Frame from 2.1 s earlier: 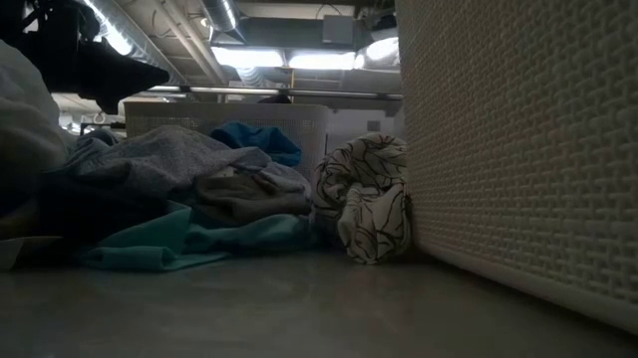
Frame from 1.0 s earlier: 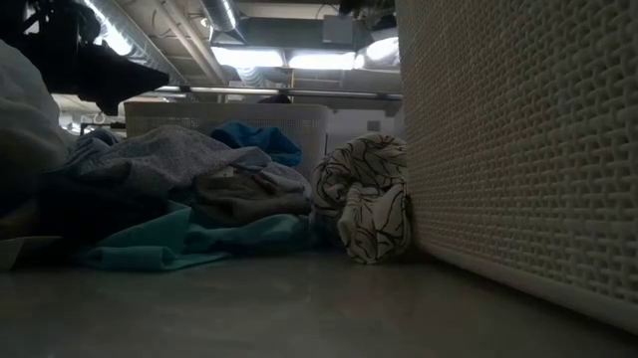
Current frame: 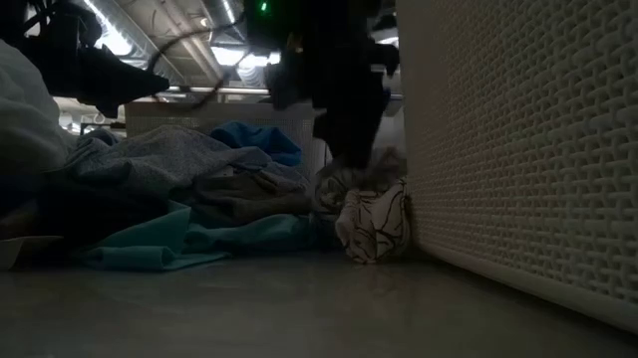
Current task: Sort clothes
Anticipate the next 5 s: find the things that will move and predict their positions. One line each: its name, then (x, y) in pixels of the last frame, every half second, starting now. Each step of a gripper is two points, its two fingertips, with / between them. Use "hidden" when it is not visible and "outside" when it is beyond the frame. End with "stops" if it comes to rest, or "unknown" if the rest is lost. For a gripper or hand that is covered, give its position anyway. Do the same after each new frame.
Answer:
white cloth with black leaf pattern: (365, 204) (363, 214) (364, 215) (357, 187) (356, 118) (361, 68) hidden hidden hidden hidden hidden
robot's left gripper: (169, 83)/(168, 83) (168, 85)/(168, 85) (168, 86)/(168, 86) (168, 86)/(168, 86) (168, 89)/(168, 89) (168, 89)/(168, 89) (168, 89)/(168, 89) (169, 84)/(168, 83) (169, 81)/(168, 81) (169, 23)/(162, 1) (185, 1)/outside
robot's right gripper: (363, 165)/(353, 175) (367, 248)/(348, 242) (352, 245)/(350, 244) (346, 144)/(344, 142) (359, 38)/(357, 36) outside outside outside outside outside outside

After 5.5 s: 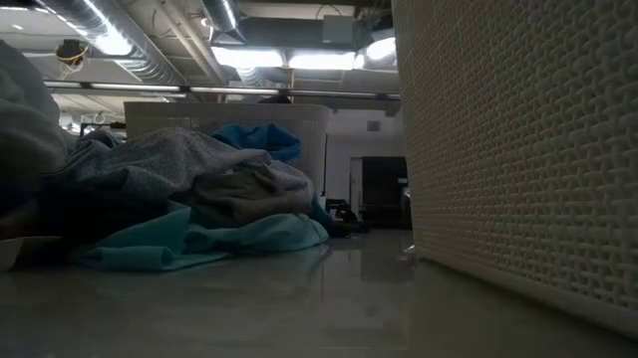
white garment: (24, 119) (24, 128) (25, 156) (31, 158) (44, 134) (57, 111) (71, 91) (81, 85) (83, 79) (87, 73) (107, 68)

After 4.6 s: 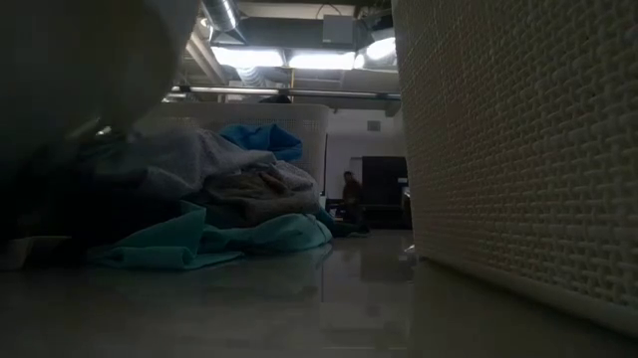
white garment: (88, 72) (112, 68) (260, 49) (325, 21) (345, 33) (363, 60) (360, 58) (360, 58) (360, 56) (359, 50) hidden
robot's right gripper: outside outside outside outside outside outside outside outside outside (549, 34)/(487, 20) outside/(538, 118)

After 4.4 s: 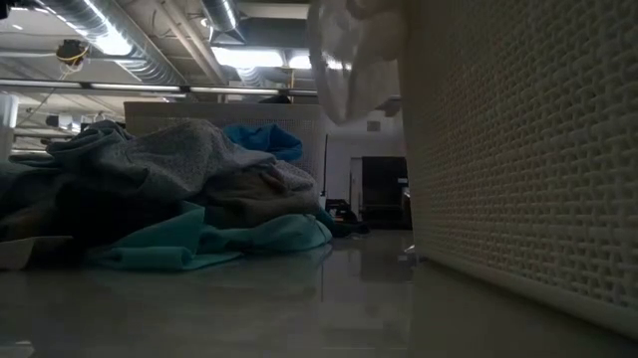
white woven laundry basket: (522, 152) (522, 152) (523, 152) (524, 152) (524, 152) (524, 152) (524, 152) (515, 158) (506, 164) stops
blue cloth: (259, 146) (259, 146) (259, 146) (259, 146) (259, 146) (259, 146) (259, 146) (260, 158) (263, 158) (257, 84) (221, 30)
robot's left gripper: outside outside outside outside (114, 41)/(102, 23) (144, 85)/(141, 75) (220, 104)/(228, 100) (234, 168)/(243, 168) (247, 160)/(247, 160) (254, 13)/(254, 13) outside
robot's right gripper: (528, 8)/outside (631, 133)/(526, 101) outside/(578, 38) outside outside (268, 36)/(265, 20) (287, 86)/(274, 63) (362, 77)/(338, 58) (366, 31)/(358, 11) stops

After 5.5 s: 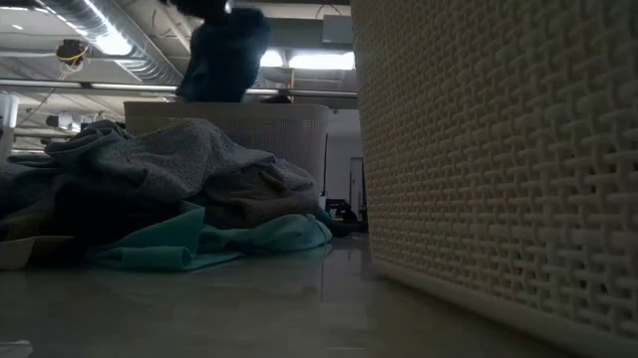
blue cloth: (225, 62) (237, 102) hidden hidden hidden hidden hidden hidden hidden hidden hidden
black garment: (294, 212) (294, 212) (294, 212) (294, 212) (294, 212) (294, 212) (294, 212) (294, 212) (294, 212) (253, 155) (246, 138)
robot's left gripper: (226, 19)/(227, 19) (222, 46)/(228, 48) (228, 17)/(230, 7) (231, 10)/outside (230, 13)/outside (212, 26)/(208, 11) (200, 101)/(200, 96) (208, 170)/(209, 172) (209, 206)/(209, 208) (252, 114)/(252, 114) outside
robot's right gripper: (364, 31)/(358, 12) (366, 17)/outside outside (532, 12)/(477, 13) (557, 55)/(513, 44) outside outside outside (429, 17)/(427, 2) stops

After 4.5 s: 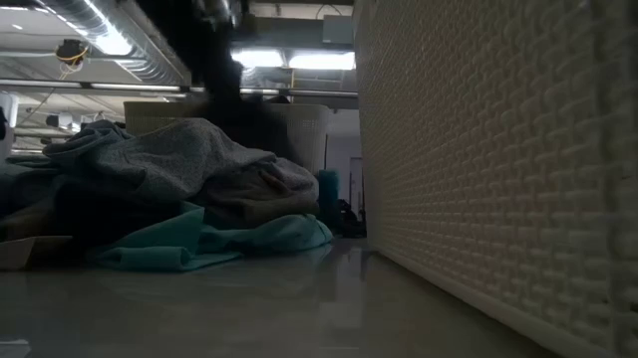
black garment: (253, 155) (246, 138) (238, 121) (230, 104) hidden hidden hidden hidden hidden hidden hidden
grey speckled garment: (167, 163) (167, 163) (167, 163) (167, 163) (167, 163) (167, 163) (167, 163) (167, 163) (159, 172) (173, 163) (213, 123)
brown garment: (259, 195) (259, 195) (259, 195) (259, 195) (259, 195) (259, 195) (259, 195) (259, 195) (259, 193) (276, 194) (282, 186)
turquoise garment: (211, 239) (211, 239) (211, 239) (211, 239) (211, 239) (211, 239) (211, 239) (211, 239) (212, 237) (225, 238) (232, 237)
robot's left gripper: (252, 114)/(252, 114) outside outside (225, 87)/(229, 89) (211, 42)/(224, 43) (240, 2)/outside (246, 47)/(241, 29) (216, 126)/(209, 114) (202, 198)/(196, 202) (222, 176)/(221, 176) (251, 42)/(251, 41)

